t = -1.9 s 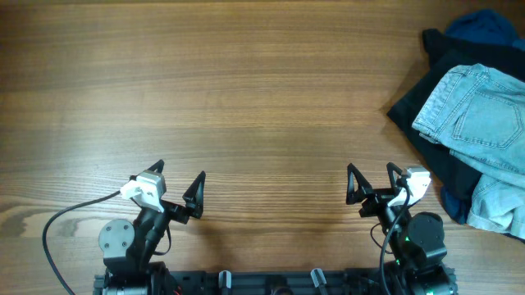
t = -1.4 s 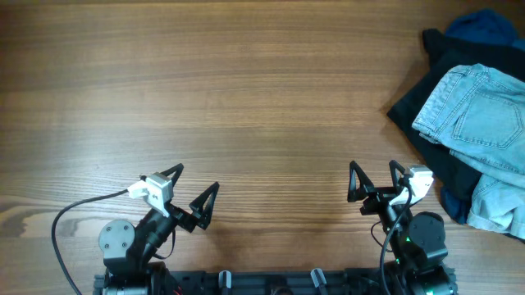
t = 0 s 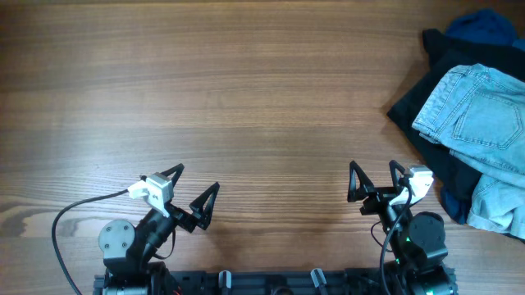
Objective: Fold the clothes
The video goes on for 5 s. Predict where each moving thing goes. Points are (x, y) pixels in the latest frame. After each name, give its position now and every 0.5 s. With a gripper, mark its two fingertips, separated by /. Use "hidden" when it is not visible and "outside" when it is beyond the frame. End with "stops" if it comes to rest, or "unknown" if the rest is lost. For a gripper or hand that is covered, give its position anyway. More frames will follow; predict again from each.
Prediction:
robot's right gripper: (353, 163)/(389, 162) (353, 163)/(389, 162) (353, 163)/(389, 162) (353, 163)/(389, 162) (353, 163)/(389, 162) (373, 152)/(391, 164) (367, 151)/(378, 160) (360, 156)/(385, 162) (363, 150)/(407, 138) (367, 126)/(417, 116) (389, 151)/(436, 142)

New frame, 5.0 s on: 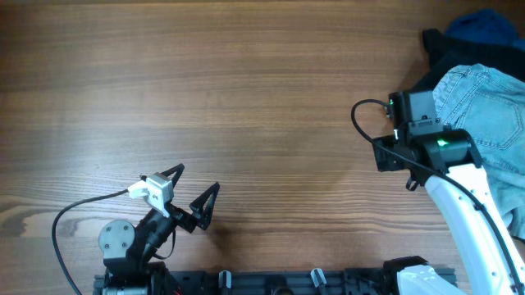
robot's right gripper: (389, 151)/(436, 142) (388, 142)/(435, 134) (374, 141)/(418, 132) (393, 149)/(432, 135) (407, 134)/(445, 118) (412, 146)/(447, 123) (426, 140)/(457, 117) (425, 139)/(455, 115) (419, 140)/(450, 116) (425, 143)/(457, 119) (421, 142)/(454, 121)

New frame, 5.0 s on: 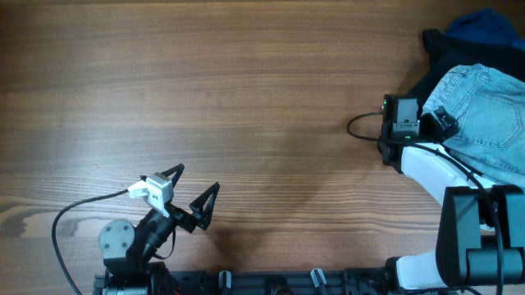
robot's right gripper: (421, 142)/(454, 121) (410, 138)/(439, 115) (418, 137)/(448, 115) (422, 136)/(451, 115) (429, 135)/(460, 115) (429, 129)/(461, 110) (414, 122)/(443, 101) (423, 131)/(453, 110) (421, 131)/(452, 110) (419, 129)/(449, 107) (416, 128)/(445, 105)

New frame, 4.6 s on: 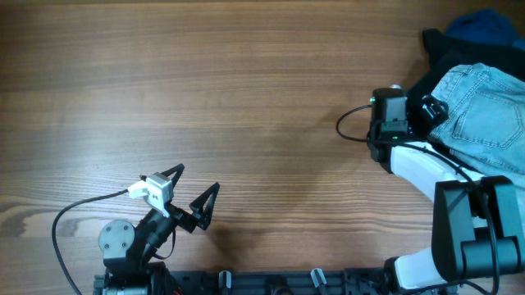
robot's right gripper: (415, 128)/(444, 105) (416, 129)/(445, 106) (422, 131)/(453, 109) (420, 136)/(450, 113) (424, 128)/(455, 106) (425, 128)/(455, 106) (434, 132)/(466, 113) (440, 125)/(449, 119) (448, 115)/(450, 114) (459, 105)/(463, 103) (445, 120)/(455, 114)

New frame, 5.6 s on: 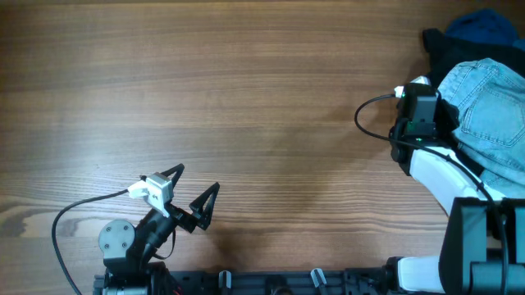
robot's right gripper: (444, 115)/(456, 109) (445, 119)/(449, 117) (455, 110)/(457, 109) (451, 118)/(453, 117) (447, 126)/(452, 124) (430, 132)/(439, 131) (417, 144)/(437, 137) (419, 149)/(441, 139) (424, 142)/(433, 137) (431, 137)/(432, 136) (459, 116)/(462, 115)

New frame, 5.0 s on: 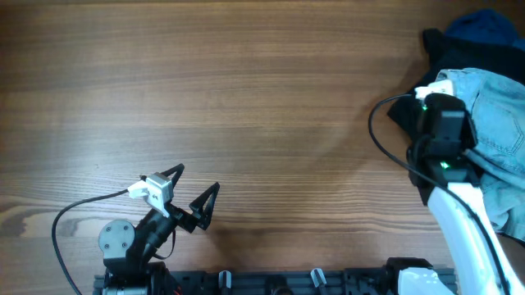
light blue denim shorts: (490, 143) (472, 125) (392, 103) (311, 117) (279, 129) (247, 134) (228, 138) stops
robot's left gripper: (184, 166)/(217, 184) (184, 166)/(217, 184) (184, 166)/(217, 184) (184, 166)/(217, 184) (184, 166)/(217, 184) (184, 166)/(217, 184) (184, 166)/(217, 184) (183, 165)/(217, 183) (170, 146)/(209, 173) (138, 63)/(184, 90) (106, 81)/(137, 72)
robot's right gripper: (459, 116)/(462, 115) (410, 88)/(413, 88) (363, 26)/(365, 25) (241, 91)/(243, 90) (190, 109)/(192, 108) (180, 123)/(203, 108) (242, 64)/(273, 56) (312, 93)/(344, 91) (306, 90)/(340, 88) (331, 87)/(361, 91) (330, 91)/(364, 99)

